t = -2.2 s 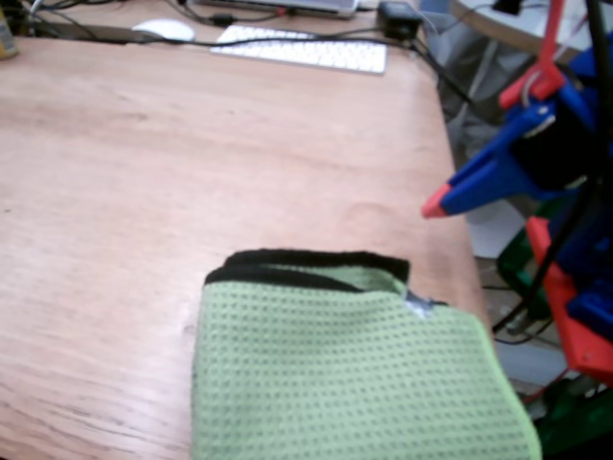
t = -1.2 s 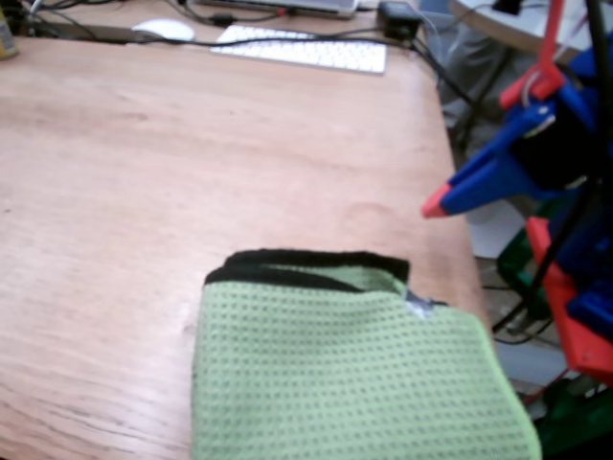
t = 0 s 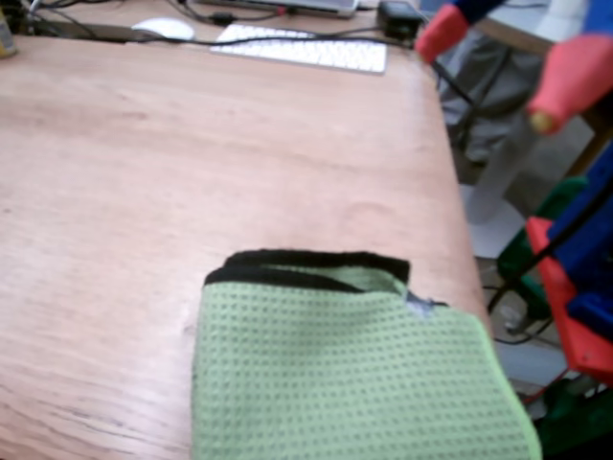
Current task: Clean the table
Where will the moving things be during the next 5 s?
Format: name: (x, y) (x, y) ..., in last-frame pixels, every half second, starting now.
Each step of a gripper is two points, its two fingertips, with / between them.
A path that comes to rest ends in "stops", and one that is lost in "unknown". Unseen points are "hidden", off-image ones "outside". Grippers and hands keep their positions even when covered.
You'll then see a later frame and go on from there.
green cloth: (352, 370) (352, 370) (348, 319) (341, 234) (334, 149) (270, 59) (225, 78) (209, 260) (287, 245) (427, 99) (208, 115)
blue gripper with red tips: (540, 125)/(421, 54) (368, 255)/(320, 165) (306, 269)/(291, 193) (319, 207)/(311, 164) (331, 145)/(330, 136) outside outside (194, 307)/(194, 290) (287, 228)/(286, 215) (441, 97)/(439, 90) outside

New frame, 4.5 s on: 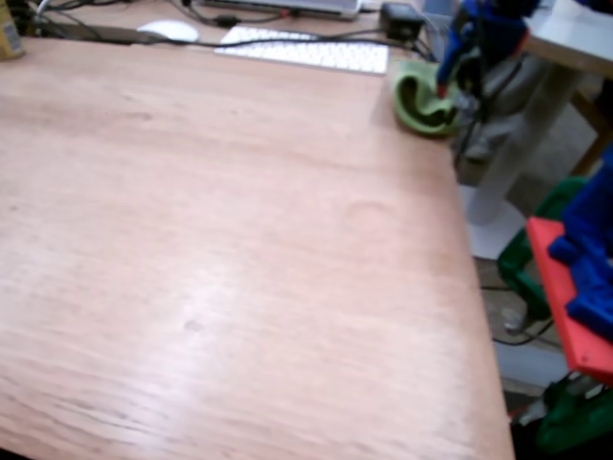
green cloth: (427, 99) (208, 115) (77, 170) (77, 284) (192, 197) (325, 79) (417, 35) (402, 157) (387, 279) (378, 352) (378, 350)
blue gripper with red tips: (441, 97)/(439, 90) outside outside (75, 284)/(82, 270) (196, 187)/(201, 177) (317, 90)/(320, 83) outside outside outside (362, 321)/(369, 257) outside

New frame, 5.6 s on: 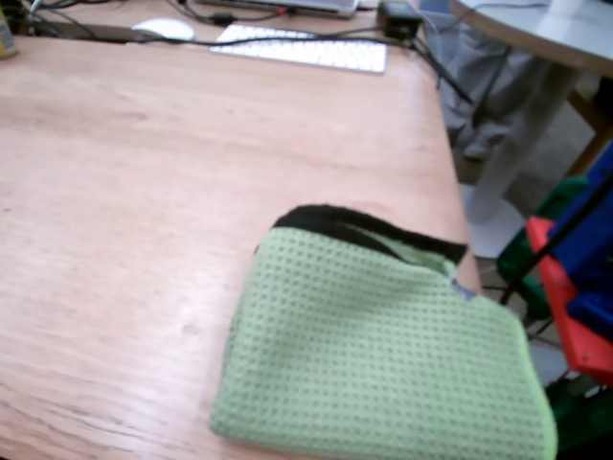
green cloth: (378, 347) (378, 347) (378, 347) (378, 347) (378, 347) (378, 347) (378, 347) (380, 348) (383, 351) (387, 354) (396, 361)

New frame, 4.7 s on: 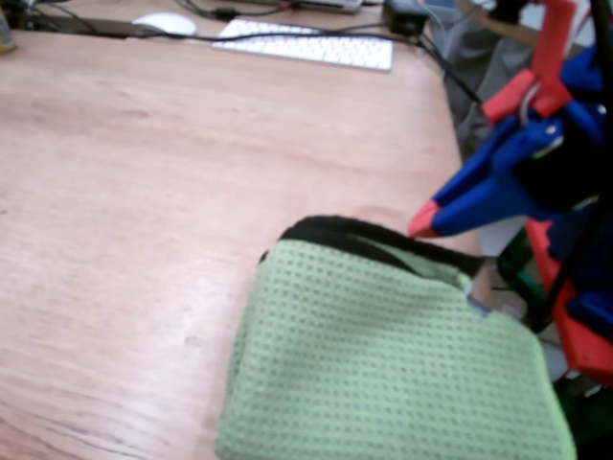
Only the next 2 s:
green cloth: (388, 356) (401, 364) (397, 364) (394, 363) (390, 362)

